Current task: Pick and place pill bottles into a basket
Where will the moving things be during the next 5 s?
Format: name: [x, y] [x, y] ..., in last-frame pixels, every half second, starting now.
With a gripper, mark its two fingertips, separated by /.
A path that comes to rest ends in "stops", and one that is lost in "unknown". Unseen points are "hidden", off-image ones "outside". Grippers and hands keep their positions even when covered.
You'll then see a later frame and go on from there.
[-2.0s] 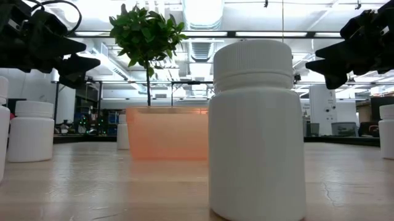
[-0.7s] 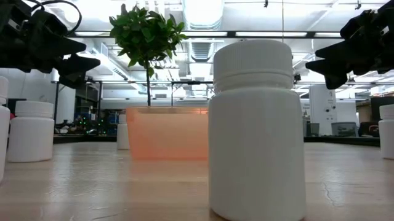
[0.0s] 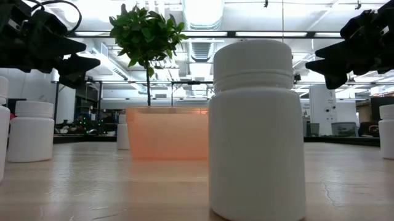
robot's right gripper: [315, 55]/[306, 65] [321, 2]/[309, 19] outside outside outside outside outside outside outside outside outside

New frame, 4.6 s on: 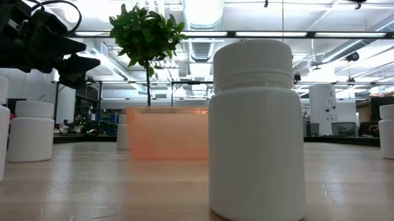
white pill bottle: [393, 132] [393, 132] [393, 132] [393, 132] [393, 132] [393, 132] [393, 132] [389, 124] [369, 99] hidden hidden
robot's right gripper: outside outside outside/[390, 66] outside/[381, 88] outside/[370, 101] outside/[366, 103] outside/[372, 115] outside/[386, 117] [380, 76]/[360, 85] [291, 49]/[279, 57] [249, 61]/[238, 68]

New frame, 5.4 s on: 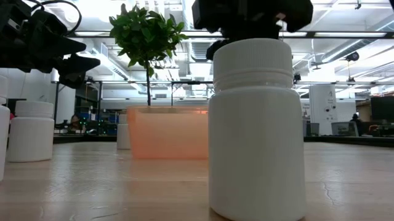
robot's right gripper: [241, 91]/[232, 94] [244, 103]/[231, 105] [246, 92]/[230, 96] [225, 49]/[220, 59] [223, 51]/[222, 60] [234, 73]/[233, 80] [233, 92]/[234, 97] [231, 103]/[233, 109] [230, 119]/[231, 123] [228, 121]/[229, 125] [228, 122]/[229, 124]

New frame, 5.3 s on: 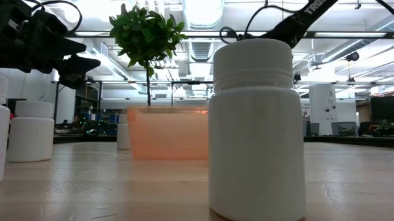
robot's left gripper: [97, 64]/[86, 52] [97, 64]/[86, 52] [97, 64]/[86, 52] [97, 64]/[86, 52] [97, 64]/[86, 52] [98, 65]/[86, 53] [98, 65]/[86, 53] [98, 65]/[86, 53] [98, 65]/[86, 53] [100, 43]/[89, 26] [100, 44]/[89, 27]
robot's right gripper: [228, 113]/[229, 116] [225, 70]/[224, 75] [229, 48]/[227, 55] [232, 71]/[230, 76] [233, 99]/[231, 103] [229, 109]/[227, 112] [230, 103]/[228, 110] [224, 83]/[221, 92] [224, 83]/[222, 92] [224, 83]/[221, 92] [212, 72]/[215, 86]

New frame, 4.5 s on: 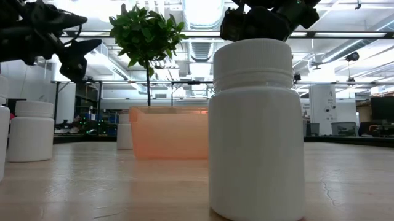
robot's right gripper: [224, 83]/[221, 92] [212, 72]/[215, 86] [197, 40]/[203, 66] outside outside outside outside outside outside outside outside/[233, 15]

